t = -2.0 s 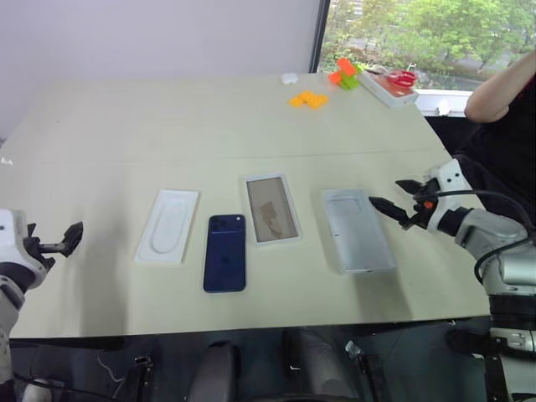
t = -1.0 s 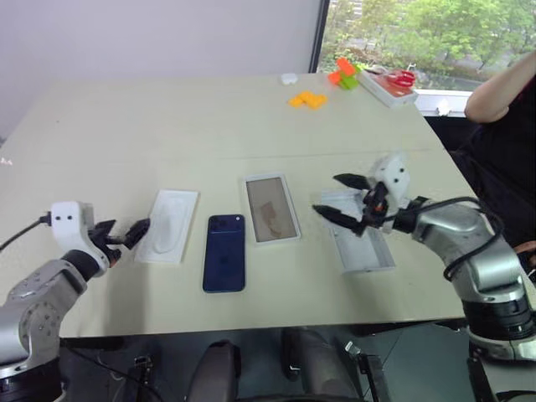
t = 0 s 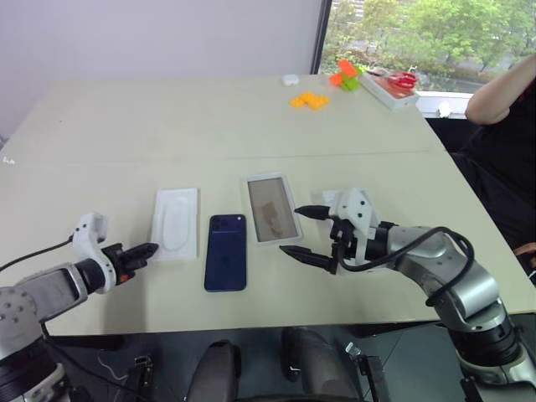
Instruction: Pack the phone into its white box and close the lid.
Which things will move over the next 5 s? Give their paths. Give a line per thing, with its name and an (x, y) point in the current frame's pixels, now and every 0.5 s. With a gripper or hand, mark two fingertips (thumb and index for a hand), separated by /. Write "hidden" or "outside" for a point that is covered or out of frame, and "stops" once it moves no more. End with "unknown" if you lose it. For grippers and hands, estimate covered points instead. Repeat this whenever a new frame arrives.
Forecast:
white molded insert tray: (174, 224) (175, 224) (175, 223) (177, 223) (178, 221) (171, 192) (252, 187) (273, 193) (272, 197) (274, 200) (276, 202)
left gripper: (158, 245)/(154, 250) (152, 236)/(147, 243) (147, 229)/(142, 239) (162, 240)/(157, 249) (172, 250)/(167, 255) (167, 227)/(163, 232) (244, 217)/(241, 222) (268, 217)/(265, 222) (271, 217)/(267, 222) (271, 223)/(268, 227) (272, 225)/(269, 229)
right gripper: (279, 246)/(294, 210) (277, 248)/(292, 211) (276, 248)/(290, 211) (275, 249)/(288, 211) (275, 249)/(288, 210) (275, 248)/(289, 210) (292, 236)/(306, 199) (297, 233)/(312, 197) (296, 232)/(312, 197) (306, 231)/(322, 198) (306, 231)/(322, 198)
human hand on the right: (513, 250)/(531, 263) (513, 250)/(531, 263) (513, 250)/(530, 262) (515, 253)/(532, 265) (513, 251)/(530, 263) (516, 254)/(532, 266) (514, 251)/(531, 262) (513, 250)/(530, 261) (513, 250)/(528, 261) (518, 240)/(530, 249) outside
human hand on the left: outside outside outside outside outside outside (404, 66)/(396, 61) outside outside (492, 68)/(478, 40) outside

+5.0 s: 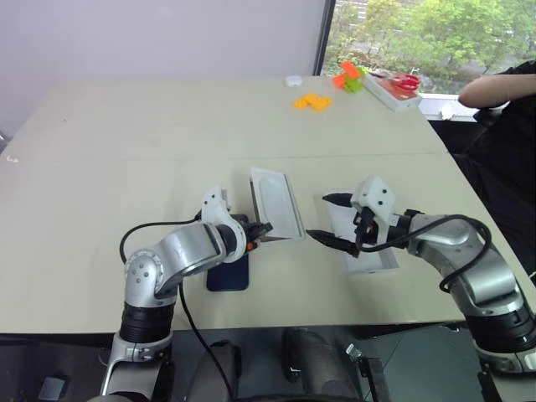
left gripper: (272, 225)/(269, 229) (276, 218)/(271, 224) (201, 207)/(193, 209) (202, 269)/(183, 246) (200, 265)/(178, 245) (198, 261)/(174, 245) (203, 260)/(179, 253) (217, 263)/(202, 266) (223, 261)/(209, 266) (227, 254)/(213, 261) (230, 248)/(217, 256)
right gripper: (306, 231)/(322, 198) (306, 231)/(322, 198) (295, 215)/(307, 194) (273, 206)/(271, 202) (272, 206)/(271, 202) (271, 206)/(271, 203) (268, 226)/(269, 223) (255, 250)/(256, 247) (247, 250)/(248, 247) (248, 246)/(249, 243) (249, 243)/(249, 239)

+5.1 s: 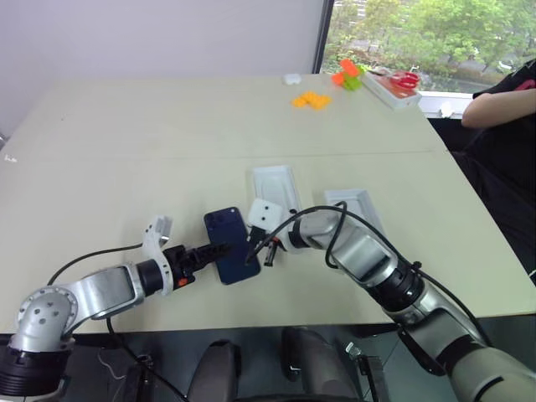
dark blue phone: (232, 245) (220, 247) (219, 248) (223, 240) (241, 211) (259, 182) (275, 188) (278, 193) stops
left gripper: (231, 246)/(218, 255) (234, 242)/(213, 252) (224, 247)/(212, 254) (221, 243)/(216, 249) (238, 214)/(233, 220) (255, 186)/(250, 192) (271, 190)/(266, 195) (275, 195)/(271, 200) (279, 190)/(269, 200) (284, 180)/(264, 199) (239, 183)/(220, 195)
right gripper: (249, 242)/(250, 239) (239, 247)/(240, 244) (239, 248)/(240, 245) (243, 246)/(243, 243) (262, 238)/(263, 234) (281, 229)/(283, 226) (302, 225)/(304, 222) (312, 225)/(314, 222) (313, 225)/(315, 222) (313, 225)/(315, 222) (312, 221)/(314, 218)

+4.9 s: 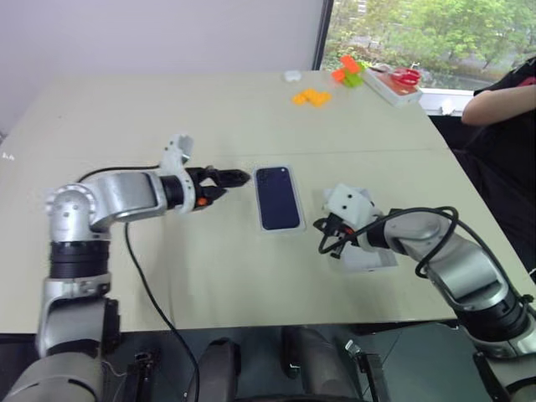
white molded insert tray: (280, 198) (280, 198) (280, 198) (281, 209) (283, 229) (285, 241) (288, 243) stops
dark blue phone: (278, 198) (278, 198) (278, 198) (279, 209) (282, 228) (286, 241) stops
white box base with brown interior: (280, 199) (280, 199) (280, 199) (281, 211) (283, 230) (285, 243) (288, 245) stops
white box lid with phone picture: (358, 231) (358, 231) (358, 231) (358, 231) (358, 231) (358, 231) (358, 231) (358, 231) (355, 227) (352, 223) (308, 209)
left gripper: (250, 177)/(227, 191) (194, 207)/(191, 210) (248, 209)/(245, 213) (259, 223)/(256, 226) (261, 244)/(260, 247) (260, 252)/(259, 255) (264, 257)/(261, 260) (260, 250)/(259, 254) (257, 259)/(255, 263) (254, 268)/(252, 271) (226, 238)/(225, 242)
right gripper: (313, 225)/(315, 222) (308, 203)/(310, 200) (300, 199)/(301, 196) (297, 215)/(299, 212) (306, 235)/(307, 232) (311, 254)/(312, 250) (312, 253)/(313, 250) (313, 260)/(324, 233) (324, 252)/(329, 233) (334, 244)/(333, 233) (298, 221)/(298, 217)

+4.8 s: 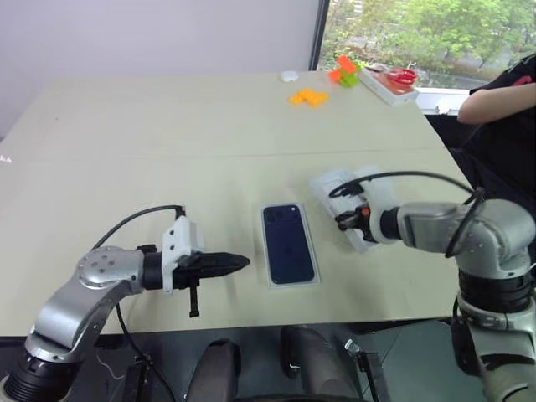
white box lid with phone picture: (349, 210) (247, 208) (245, 226) (254, 231) (262, 235) (269, 236) (278, 237) (284, 239) stops
left gripper: (250, 260)/(249, 263) (192, 206)/(190, 209) (198, 204)/(197, 208) (214, 196)/(213, 199) (231, 187)/(230, 190) (216, 219)/(214, 223) (242, 240)/(240, 243) (258, 252)/(256, 255) (260, 252)/(258, 255) (260, 247)/(258, 250) (256, 227)/(255, 230)
right gripper: (338, 227)/(335, 219) (237, 211)/(242, 214) (234, 217)/(240, 220) (268, 210)/(284, 207) (303, 204)/(328, 194) (314, 214)/(317, 210) (308, 223)/(310, 220) (307, 231)/(308, 228) (310, 235)/(312, 232) (311, 238)/(313, 235) (310, 240)/(311, 237)

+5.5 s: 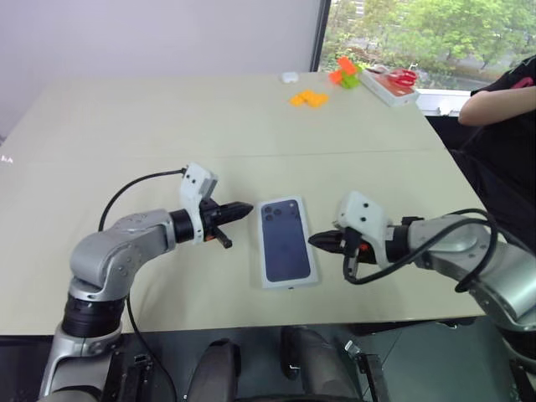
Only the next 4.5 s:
white box lid with phone picture: (286, 242) (287, 242) (288, 242) (289, 242) (290, 242) (291, 242) (291, 242) (295, 241) stops
left gripper: (253, 206)/(251, 209) (254, 215)/(253, 218) (251, 229)/(249, 233) (247, 244)/(245, 247) (263, 246)/(261, 249) (266, 242)/(265, 246) (266, 243)/(264, 246) (267, 242)/(265, 245) (270, 240)/(268, 243) (262, 221)/(260, 224)
right gripper: (308, 241)/(310, 239) (310, 241)/(312, 238) (315, 233)/(317, 231) (321, 225)/(322, 223) (314, 231)/(315, 228) (311, 233)/(313, 230) (312, 232)/(314, 229) (316, 233)/(318, 230) (319, 234)/(321, 231) (329, 236)/(331, 234)

